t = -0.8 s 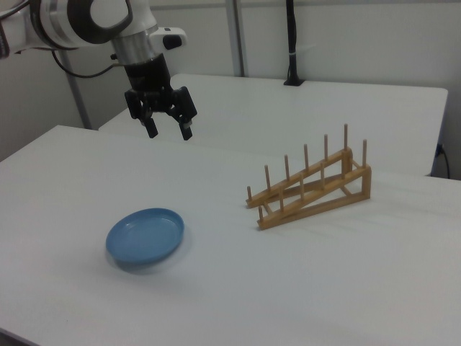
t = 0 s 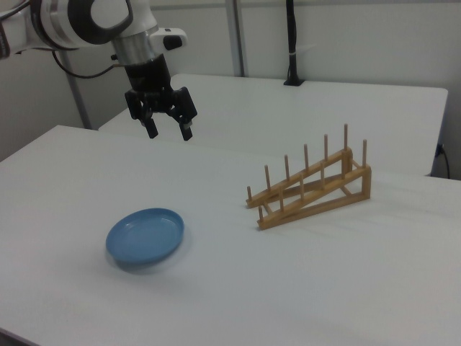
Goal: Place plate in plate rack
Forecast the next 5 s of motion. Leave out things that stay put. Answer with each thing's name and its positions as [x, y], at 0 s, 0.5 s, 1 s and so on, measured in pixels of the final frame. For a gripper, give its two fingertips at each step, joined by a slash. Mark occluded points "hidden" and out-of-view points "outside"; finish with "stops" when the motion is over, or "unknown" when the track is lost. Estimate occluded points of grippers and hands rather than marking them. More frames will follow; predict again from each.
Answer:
blue plate: [145, 236] [145, 236] [145, 236] [145, 236] [147, 235] [149, 234] [164, 219] [192, 183] [224, 139] [262, 120] [294, 114]
gripper: [189, 139]/[157, 137] [188, 144]/[156, 143] [197, 183]/[162, 183] [192, 220]/[165, 220] [191, 236]/[173, 236] [187, 239]/[182, 239] [197, 211]/[196, 211] [219, 181]/[218, 181] [250, 126]/[249, 126] [293, 101]/[292, 101] [321, 106]/[320, 106]

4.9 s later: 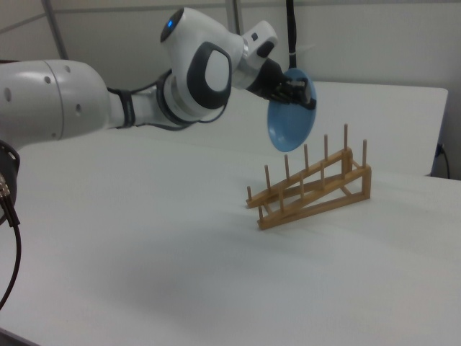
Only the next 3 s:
blue plate: [292, 110] [302, 125] [311, 139] [309, 149] [307, 157] stops
gripper: [314, 105]/[313, 105] [331, 108]/[329, 108] [333, 133]/[332, 133] [327, 132]/[326, 132] [328, 123]/[310, 129] [302, 105]/[278, 106] [229, 120]/[210, 112]

